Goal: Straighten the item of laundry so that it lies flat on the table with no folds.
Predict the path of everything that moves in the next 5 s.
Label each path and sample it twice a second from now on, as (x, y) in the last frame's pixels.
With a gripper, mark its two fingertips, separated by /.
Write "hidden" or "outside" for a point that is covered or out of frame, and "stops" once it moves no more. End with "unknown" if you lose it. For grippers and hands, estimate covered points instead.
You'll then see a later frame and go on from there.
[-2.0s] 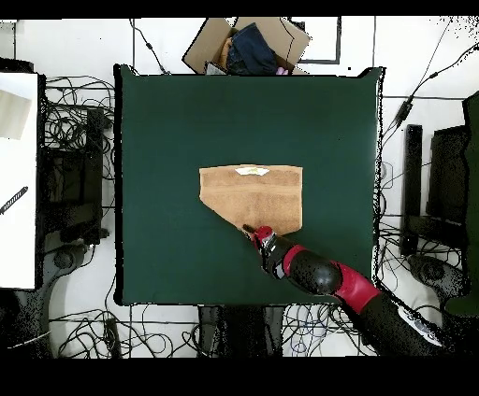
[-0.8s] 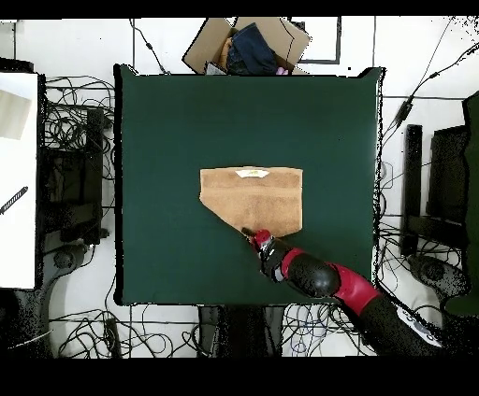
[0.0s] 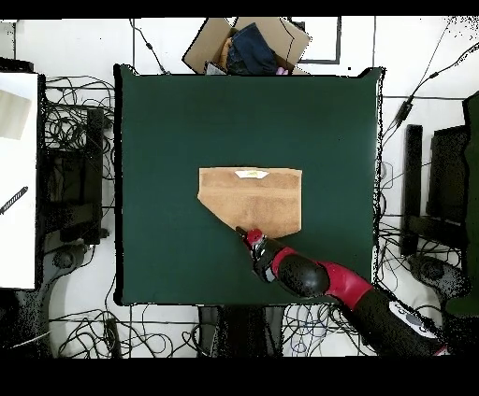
gripper: (237, 229)/(243, 237) (237, 229)/(243, 237) (236, 229)/(242, 237) (233, 228)/(240, 235) (228, 226)/(235, 233) (210, 228)/(220, 231) (193, 233)/(204, 231) (198, 227)/(209, 226) (199, 230)/(210, 228) stops

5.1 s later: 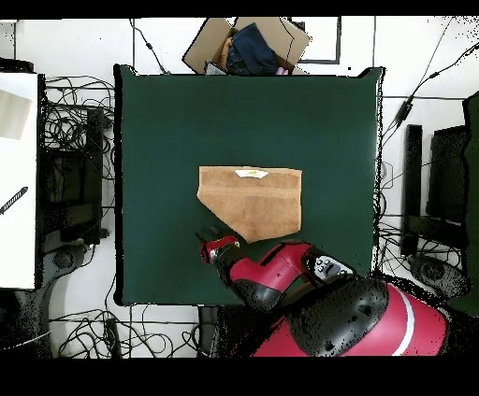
gripper: (198, 233)/(210, 229) (198, 233)/(210, 229) (199, 236)/(210, 230) (200, 239)/(209, 230) (200, 237)/(209, 229) (201, 239)/(210, 230) stops

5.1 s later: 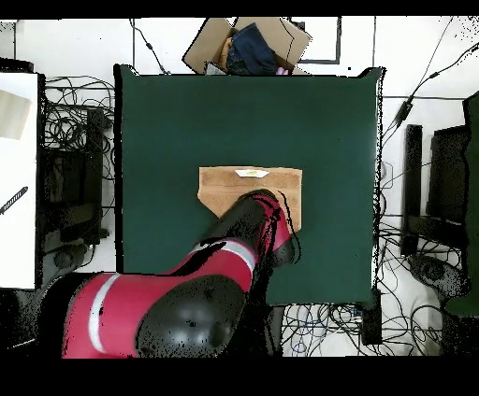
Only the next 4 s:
tan towel: (252, 200) (253, 199) (254, 197) (254, 196) (256, 196) (259, 195) (262, 195) stops
gripper: (204, 240)/(211, 230) (210, 229)/(220, 220) (211, 213)/(222, 205) (209, 210)/(221, 204) (213, 208)/(226, 202) (223, 200)/(235, 193) (225, 200)/(236, 192) (235, 199)/(247, 191) (239, 200)/(250, 191)

